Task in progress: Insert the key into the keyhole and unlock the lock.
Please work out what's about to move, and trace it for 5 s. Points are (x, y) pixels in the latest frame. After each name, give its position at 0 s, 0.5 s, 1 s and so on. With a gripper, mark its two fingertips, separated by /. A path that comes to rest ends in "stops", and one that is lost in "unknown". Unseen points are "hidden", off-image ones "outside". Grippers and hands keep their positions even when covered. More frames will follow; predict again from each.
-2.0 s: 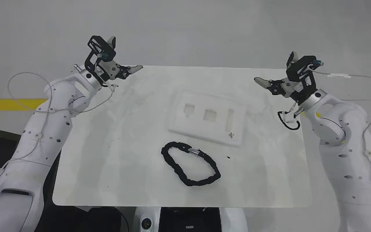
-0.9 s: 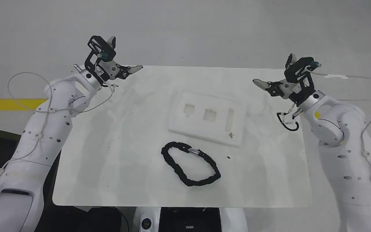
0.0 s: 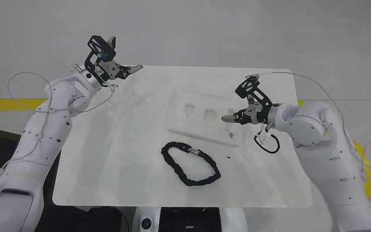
small metal key: (231, 135) hidden hidden hidden (230, 134) (236, 126) (241, 119) (232, 114) (235, 106) (245, 97) (245, 97)
white foam block: (208, 118) (208, 118) (207, 118) (206, 118) (206, 117) (209, 111) (213, 109) stops
robot's left gripper: (113, 38)/(142, 68) (113, 38)/(142, 68) (113, 38)/(142, 68) (113, 38)/(142, 68) (113, 38)/(142, 68) (113, 38)/(142, 68) (113, 38)/(142, 68) (113, 38)/(142, 68) (113, 38)/(142, 68) (113, 38)/(142, 68) (139, 50)/(161, 85)
robot's right gripper: (221, 121)/(244, 100) (216, 145)/(236, 121) (216, 153)/(235, 129) (224, 140)/(231, 133) (230, 133)/(230, 133) (237, 124)/(237, 123) (244, 119)/(244, 119) (235, 113)/(235, 112) (239, 105)/(239, 105) (250, 96)/(250, 96) (250, 96)/(250, 96)

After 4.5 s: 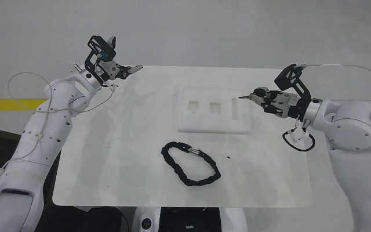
small metal key: (245, 97) (245, 97) (245, 97) (245, 97) (245, 97) (245, 97) (245, 97) (245, 97) (245, 97) (245, 97) (237, 107)
robot's left gripper: (113, 38)/(142, 68) (139, 50)/(161, 85) (183, 89)/(187, 132) (196, 124)/(185, 163) (194, 125)/(183, 162) (195, 132)/(182, 167) (197, 138)/(181, 171) (197, 137)/(182, 169) (197, 140)/(185, 164) (196, 144)/(189, 159) (194, 150)/(193, 151)

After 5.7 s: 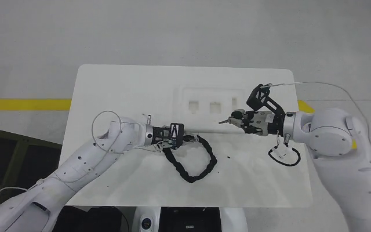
small metal key: (225, 121) (205, 134) (193, 135) (189, 137) (186, 138) (185, 138) (183, 139) stops
black chain lock: (190, 157) (185, 148) stops
robot's left gripper: (193, 137)/(193, 138) (183, 133)/(183, 134) (180, 133)/(180, 135) (180, 133)/(180, 134) (179, 136)/(179, 137) stops
robot's right gripper: (229, 120)/(229, 120) (209, 132)/(209, 132) (197, 134)/(197, 134) (195, 135)/(196, 134) (191, 136)/(191, 136) (189, 137)/(189, 137) (186, 137)/(186, 137) (188, 137)/(188, 136) (188, 136)/(188, 135) (188, 136)/(188, 135) (182, 140)/(182, 139)

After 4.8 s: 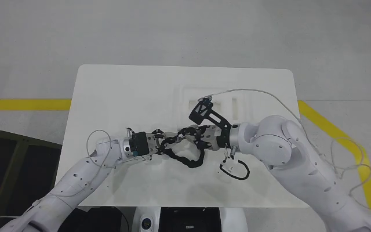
small metal key: (183, 138) (180, 139) (180, 139) (182, 139) (183, 139) (183, 138) (183, 138) (186, 137) (189, 136) (192, 135) (191, 133)
robot's right gripper: (185, 137)/(185, 137) (181, 139)/(181, 139) (177, 143)/(185, 132) (182, 147)/(188, 137) (186, 144)/(187, 142) (186, 141)/(186, 141) (184, 140)/(184, 139) (188, 156)/(198, 119) (197, 162)/(199, 116) (194, 160)/(192, 115) (195, 150)/(195, 110)

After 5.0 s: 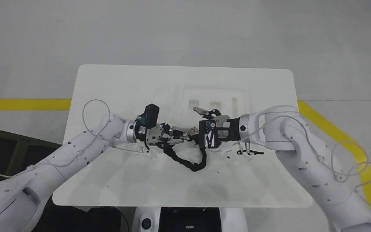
small metal key: (191, 133) (190, 136) (189, 135) (188, 133) (183, 133) (180, 125) (178, 118) stops
black chain lock: (184, 150) (184, 151) (183, 151) (182, 150) (181, 150) (177, 147) (175, 143) stops
robot's left gripper: (184, 136)/(184, 137) (184, 139)/(184, 140) (184, 139)/(184, 140) (183, 136)/(183, 138) (182, 135)/(182, 136) (172, 128)/(172, 129) (167, 120)/(167, 121) (166, 113)/(168, 128) (149, 83)/(159, 118) (124, 53)/(144, 90) (120, 46)/(141, 83)
robot's right gripper: (195, 150)/(195, 110) (190, 141)/(189, 119) (187, 140)/(187, 127) (184, 134)/(184, 133) (182, 134)/(182, 132) (189, 145)/(197, 110) (198, 142)/(209, 109) (202, 139)/(213, 107) (228, 115)/(244, 86) (253, 94)/(279, 68) (262, 85)/(292, 59)

